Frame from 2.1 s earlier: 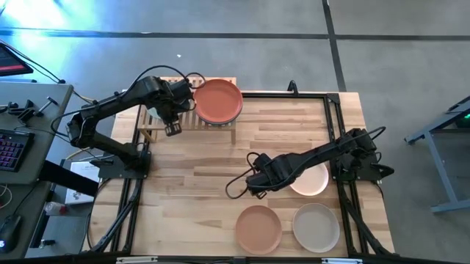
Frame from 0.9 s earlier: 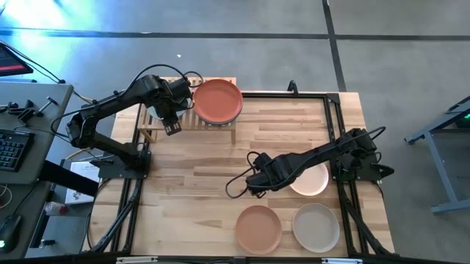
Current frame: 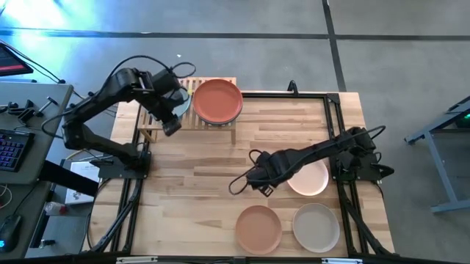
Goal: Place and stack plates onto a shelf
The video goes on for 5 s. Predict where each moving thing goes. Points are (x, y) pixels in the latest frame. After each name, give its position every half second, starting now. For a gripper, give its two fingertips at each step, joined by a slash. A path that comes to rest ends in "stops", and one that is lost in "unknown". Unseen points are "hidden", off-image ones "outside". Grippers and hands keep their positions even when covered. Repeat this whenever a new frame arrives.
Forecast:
robot's left gripper: (177, 123)/(179, 127) (175, 141)/(177, 145) (172, 152)/(174, 156) (171, 155)/(173, 159) (172, 154)/(173, 159) (179, 154)/(180, 159) (181, 150)/(183, 155) (185, 145)/(188, 149) stops
robot's right gripper: (274, 176)/(279, 171) (275, 161)/(278, 156) (271, 151)/(274, 146) (273, 162)/(277, 156) (302, 149)/(307, 146) (303, 159)/(307, 158) (290, 176)/(294, 175) (290, 182)/(293, 180) (287, 183)/(290, 181) stops

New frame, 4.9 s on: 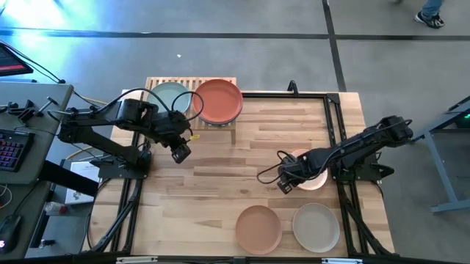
pale pink plate: (306, 169) (300, 164) (293, 154) (285, 143) (273, 134) (250, 136) (236, 135) (234, 132) stops
robot's left gripper: (186, 144)/(188, 148) (186, 144)/(188, 148) (185, 145)/(189, 148) (186, 143)/(189, 146) (187, 138)/(190, 141) (187, 134)/(190, 136) (192, 132)/(196, 134) (206, 127)/(210, 128) (211, 127)/(215, 128) stops
robot's right gripper: (290, 182)/(290, 182) (288, 175)/(288, 175) (286, 169)/(286, 169) (290, 154)/(290, 154) (278, 154)/(278, 154) (261, 157)/(261, 157) (249, 155)/(249, 155) (251, 150)/(251, 150) stops

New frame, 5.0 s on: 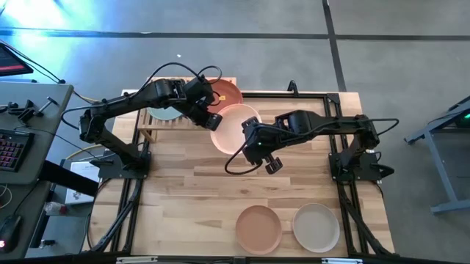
pale pink plate: (236, 129) (222, 134) (206, 118) (194, 99) (184, 94) (175, 94) (166, 94) (167, 96) (169, 99) stops
robot's left gripper: (215, 128)/(215, 128) (204, 125)/(204, 125) (186, 112)/(186, 112) (172, 97)/(172, 97) (155, 94)/(155, 94) (141, 94)/(141, 94) (143, 100)/(143, 100) (146, 104)/(146, 103) (146, 104)/(148, 103) (147, 107)/(151, 106) (151, 112)/(154, 111)
robot's right gripper: (249, 150)/(249, 149) (252, 152)/(250, 145) (255, 148)/(253, 141) (262, 138)/(261, 131) (265, 128)/(264, 122) (266, 128)/(265, 122) (267, 128)/(266, 122) (267, 128)/(266, 122) (267, 130)/(266, 124) (267, 130)/(266, 124) (268, 133)/(268, 127)

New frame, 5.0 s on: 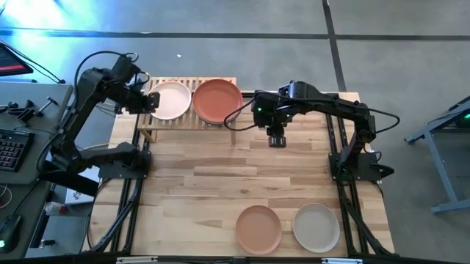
dusty rose plate: (258, 230) (258, 230) (258, 230) (258, 230) (258, 230) (258, 230) (259, 230) (258, 234) (249, 216) (235, 192) (228, 178)
robot's left gripper: (151, 112)/(154, 111) (164, 123)/(167, 125) (176, 137)/(177, 140) (189, 152)/(190, 156) (192, 167)/(192, 171) (192, 170)/(192, 174) (192, 169)/(193, 173) (193, 166)/(194, 169) (194, 159)/(196, 163) (202, 158)/(204, 162) (203, 155)/(205, 159)
robot's right gripper: (268, 133)/(268, 127) (262, 153)/(263, 147) (257, 184)/(259, 179) (263, 203)/(264, 198) (268, 211)/(270, 206) (270, 211)/(273, 206) (271, 212)/(272, 210) (269, 214)/(269, 214) (261, 197)/(261, 196) (250, 174)/(250, 174) (245, 159)/(245, 159)

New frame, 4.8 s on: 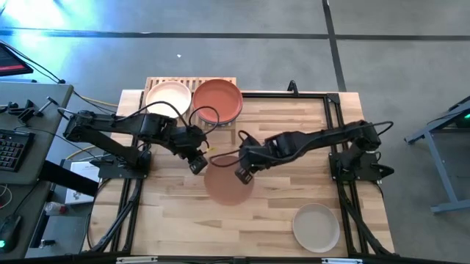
dusty rose plate: (229, 180) (225, 174) (223, 170) (221, 171) (219, 172) (214, 169) (211, 156) (200, 125) (180, 94) (167, 84) (167, 90)
robot's left gripper: (203, 157)/(205, 160) (203, 155)/(205, 158) (203, 153)/(205, 156) (203, 152)/(205, 155) (203, 154)/(204, 154) (202, 153)/(202, 153) (196, 143)/(196, 143) (180, 115)/(180, 116) (156, 94)/(156, 94) (144, 88)/(144, 88) (141, 98)/(141, 98)
robot's right gripper: (246, 164)/(246, 164) (244, 156)/(244, 156) (241, 155)/(241, 155) (238, 155)/(238, 155) (238, 158)/(238, 158) (237, 155)/(240, 152) (241, 135)/(245, 131) (255, 124)/(258, 119) (260, 117)/(262, 112) stops

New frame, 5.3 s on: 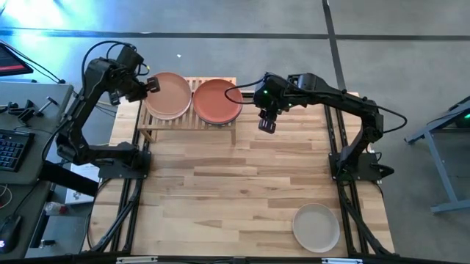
robot's left gripper: (145, 98)/(145, 98) (145, 100)/(145, 100) (144, 103)/(144, 103) (146, 102)/(149, 101) (144, 106)/(148, 105) (150, 100)/(154, 99) (156, 103)/(160, 102) (159, 104)/(163, 103) (153, 105)/(157, 104) (148, 103)/(152, 102) (154, 99)/(158, 98)

